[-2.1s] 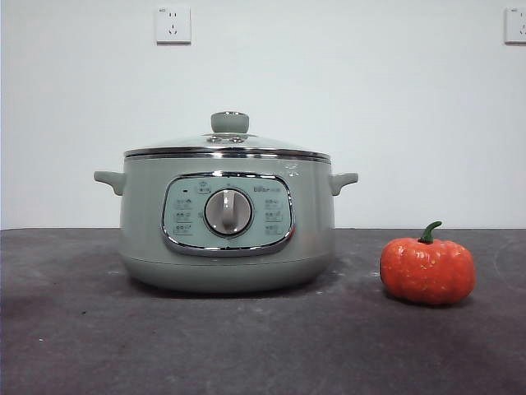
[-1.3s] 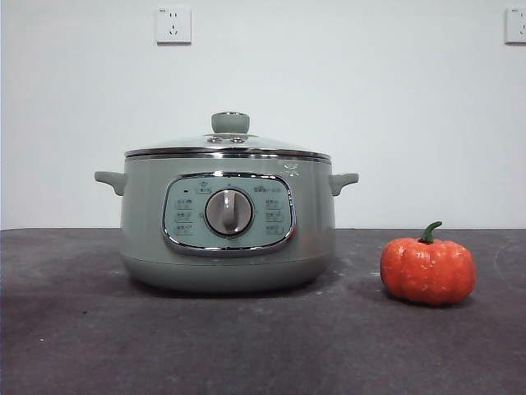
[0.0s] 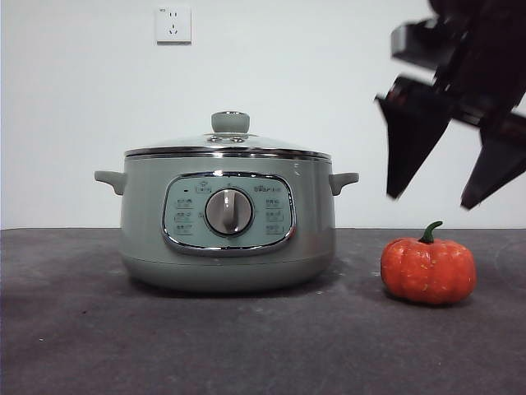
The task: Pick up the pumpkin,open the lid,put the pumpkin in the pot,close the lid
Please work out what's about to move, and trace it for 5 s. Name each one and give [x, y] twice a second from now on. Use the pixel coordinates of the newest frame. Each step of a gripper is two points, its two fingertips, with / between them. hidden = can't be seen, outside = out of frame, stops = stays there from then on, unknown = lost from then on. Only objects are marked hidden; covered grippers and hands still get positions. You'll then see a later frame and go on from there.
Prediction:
orange toy pumpkin: [427, 267] [428, 267] [442, 192] [476, 41] [497, 4] [499, 4] [496, 6] [490, 10] [350, 63] hidden hidden
glass pot lid with green knob: [228, 141] [228, 141] [228, 141] [228, 141] [228, 141] [228, 141] [222, 120] [211, 81] [163, 8] hidden hidden
left gripper: outside outside outside outside [209, 107]/[256, 90] [215, 131]/[255, 124] [210, 107]/[242, 102] [197, 61]/[230, 56] outside outside outside
right gripper: [393, 197]/[466, 207] [390, 261]/[462, 259] [410, 186]/[478, 187] [430, 57]/[505, 67] outside outside outside outside [327, 44]/[386, 66] [231, 148]/[280, 158] [220, 197]/[273, 203]

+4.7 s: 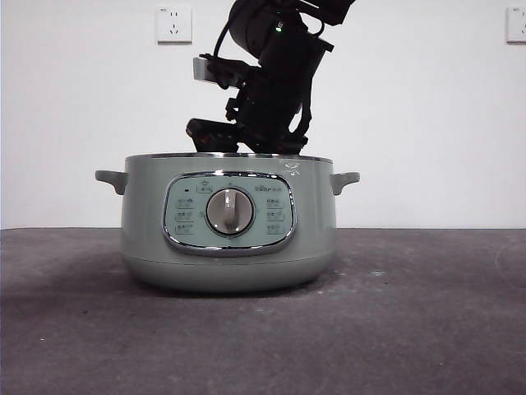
glass pot lid with green knob: hidden hidden [159, 12] [197, 76] [221, 122] [227, 132] [227, 135] [228, 139] stops
left gripper: outside outside outside [193, 71]/[227, 65] [209, 106]/[241, 101] [215, 118]/[247, 113] [215, 123]/[247, 118] [217, 129]/[249, 124] [218, 132]/[251, 128] [196, 93]/[240, 77] outside
right gripper: [224, 203]/[268, 206] [218, 192]/[278, 202] outside outside outside outside outside outside outside outside outside

